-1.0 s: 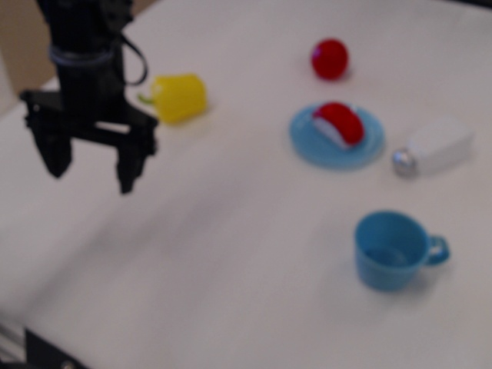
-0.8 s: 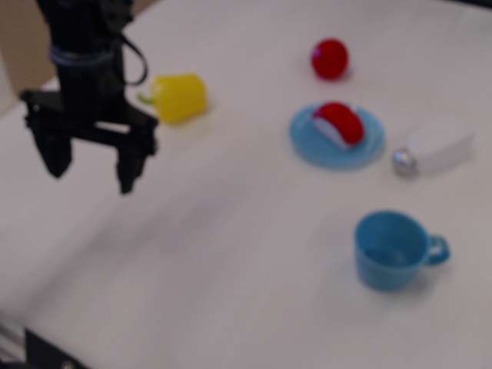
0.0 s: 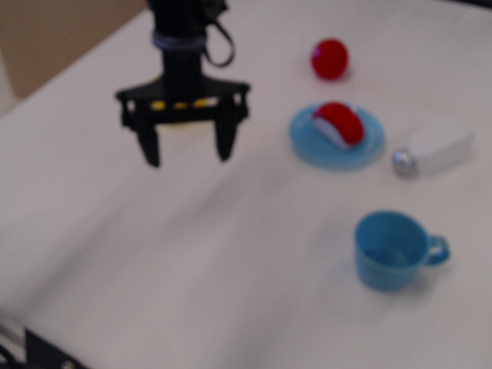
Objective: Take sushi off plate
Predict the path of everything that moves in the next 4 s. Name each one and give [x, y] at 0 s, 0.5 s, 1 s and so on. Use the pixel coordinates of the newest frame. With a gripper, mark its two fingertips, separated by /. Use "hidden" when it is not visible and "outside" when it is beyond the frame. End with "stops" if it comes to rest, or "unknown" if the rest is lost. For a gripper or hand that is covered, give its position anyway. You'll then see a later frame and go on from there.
red and white sushi: [338, 125] [338, 125] [338, 125] [341, 124] [347, 123] [331, 113] [238, 137] [185, 179] [152, 206]
black robot gripper: [155, 166]/[224, 160] [235, 134]/[294, 120] [304, 115]/[351, 96] [326, 123]/[368, 105] [331, 128]/[364, 115] [313, 117]/[345, 104] [218, 145]/[250, 131] [165, 187]/[201, 172] [132, 215]/[171, 199]

